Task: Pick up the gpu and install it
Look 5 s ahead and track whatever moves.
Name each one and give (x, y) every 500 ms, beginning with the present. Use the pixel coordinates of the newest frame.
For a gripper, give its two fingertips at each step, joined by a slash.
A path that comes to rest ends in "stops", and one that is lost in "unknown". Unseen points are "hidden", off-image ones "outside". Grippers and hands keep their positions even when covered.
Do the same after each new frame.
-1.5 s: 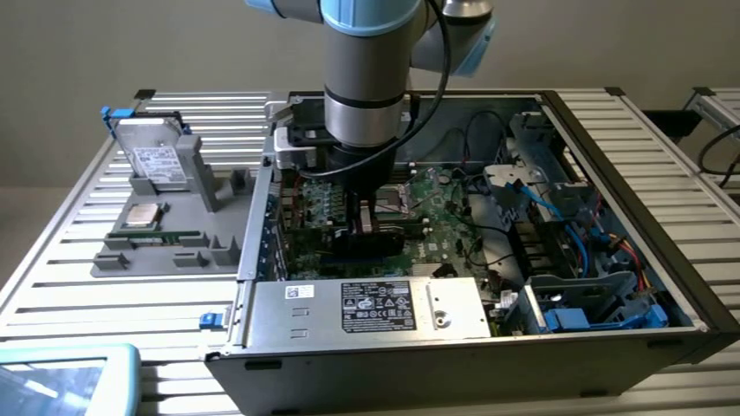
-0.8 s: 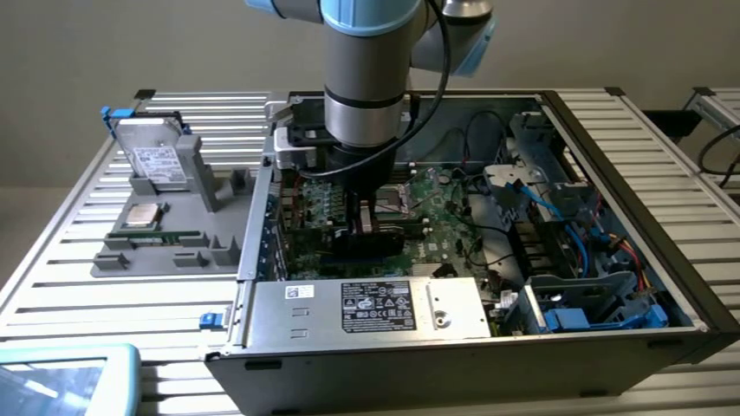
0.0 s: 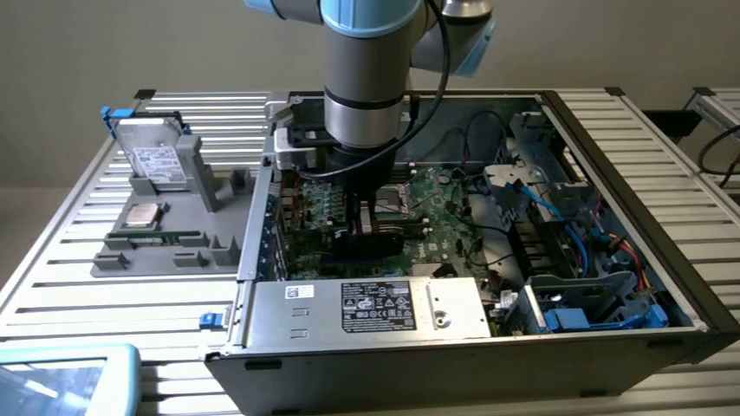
gripper: (352, 238)/(355, 247) (352, 238)/(355, 248) (352, 239)/(355, 248) (353, 239)/(355, 249) (353, 239)/(355, 249) (352, 239)/(355, 249) (353, 238)/(355, 248) (353, 234)/(357, 251) (354, 232)/(358, 252) (354, 225)/(361, 253) (353, 216)/(360, 247)

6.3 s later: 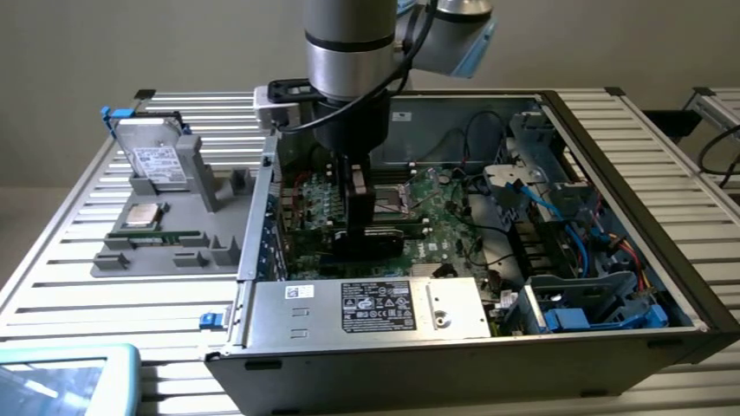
gripper: (348, 200)/(355, 231) (348, 198)/(355, 230) (348, 197)/(355, 228) (349, 201)/(354, 222) (350, 209)/(352, 215) (348, 214)/(348, 217) (342, 219)/(343, 222) (342, 221)/(342, 224) stops

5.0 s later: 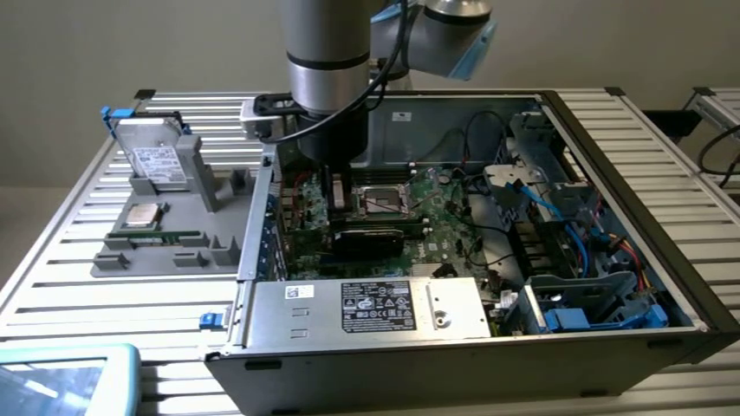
gripper: (336, 222)/(337, 225) (337, 223)/(337, 226) (337, 225)/(337, 227) (337, 226)/(337, 228) (336, 219)/(337, 222) (338, 218)/(339, 221) (341, 218)/(341, 221) (345, 218)/(345, 221) (350, 219)/(350, 222) stops

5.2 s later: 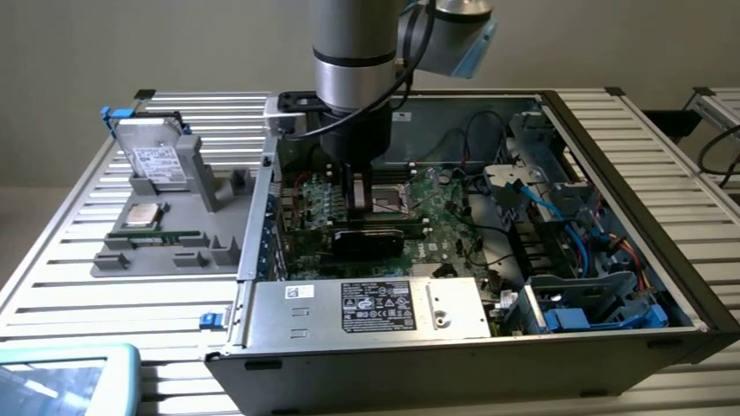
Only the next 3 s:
gripper: (355, 223)/(355, 225) (354, 224)/(355, 227) (354, 226)/(355, 229) (354, 227)/(354, 230) (354, 225)/(355, 228) (354, 214)/(354, 217) (349, 204)/(349, 207)

